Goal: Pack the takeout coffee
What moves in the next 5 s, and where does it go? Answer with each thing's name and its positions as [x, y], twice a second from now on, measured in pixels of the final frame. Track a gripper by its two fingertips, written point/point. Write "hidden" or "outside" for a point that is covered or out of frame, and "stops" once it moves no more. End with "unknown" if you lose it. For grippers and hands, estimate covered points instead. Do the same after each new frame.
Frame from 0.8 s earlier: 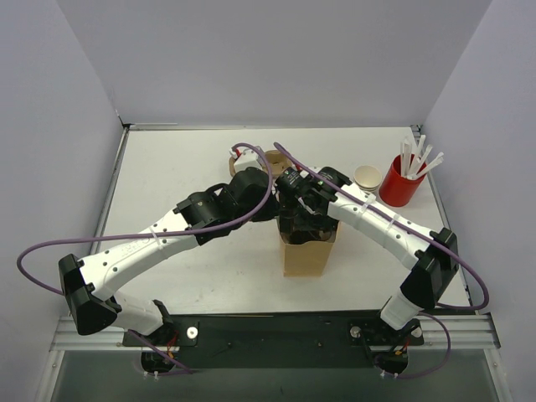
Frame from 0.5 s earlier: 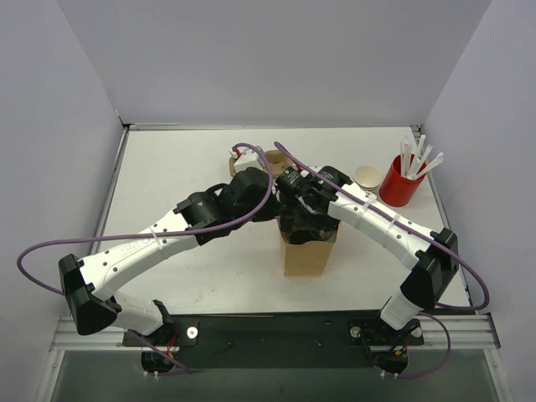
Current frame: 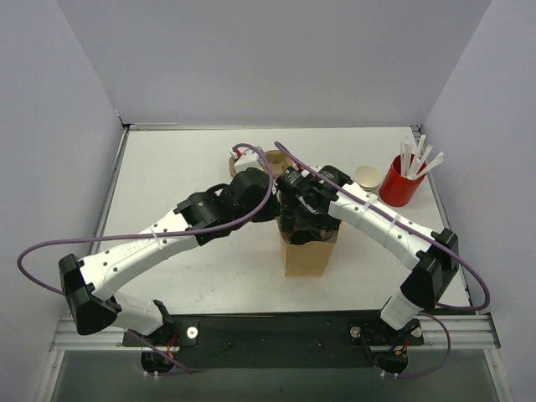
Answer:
robot's left gripper: [278, 205]/[278, 205] [278, 206]/[278, 206] [278, 206]/[278, 206] [278, 206]/[278, 206] [280, 205]/[280, 205] [278, 204]/[283, 204] [275, 198]/[283, 197] [272, 187]/[280, 187] [269, 184]/[276, 183] [269, 181]/[276, 180] [267, 179]/[274, 178]
robot's right gripper: [294, 232]/[324, 230] [292, 228]/[322, 226] [290, 222]/[320, 221] [293, 211]/[324, 211] [316, 190]/[348, 194] [357, 183]/[389, 195] [400, 179]/[425, 196] [409, 165]/[422, 173] [415, 160]/[427, 165] [421, 160]/[421, 160] [431, 152]/[431, 152]

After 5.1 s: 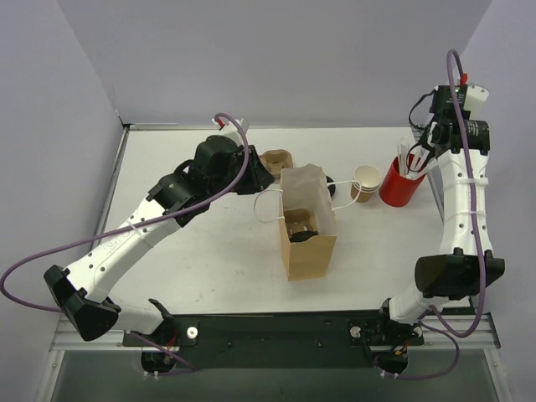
white wrapped straw: [414, 164] [414, 164] hidden hidden hidden hidden [404, 145] [348, 170] [314, 191] [310, 231] [307, 234]
robot's left gripper: [266, 178]/[273, 178] [265, 178]/[272, 177] [258, 176]/[265, 175] [255, 176]/[262, 175] [254, 175]/[260, 174] [253, 174]/[259, 173] [250, 172]/[256, 171] [243, 174]/[249, 172] [238, 176]/[245, 174] [231, 177]/[246, 175] [211, 184]/[240, 179]
robot's right gripper: [437, 146]/[437, 146] [422, 162]/[444, 172] [411, 174]/[426, 181] [423, 168]/[427, 170] [435, 156]/[435, 156] [451, 134]/[451, 134] [418, 131]/[418, 131] [357, 159]/[357, 159] [323, 171]/[324, 171] [304, 171]/[332, 172] [384, 158]/[414, 175]

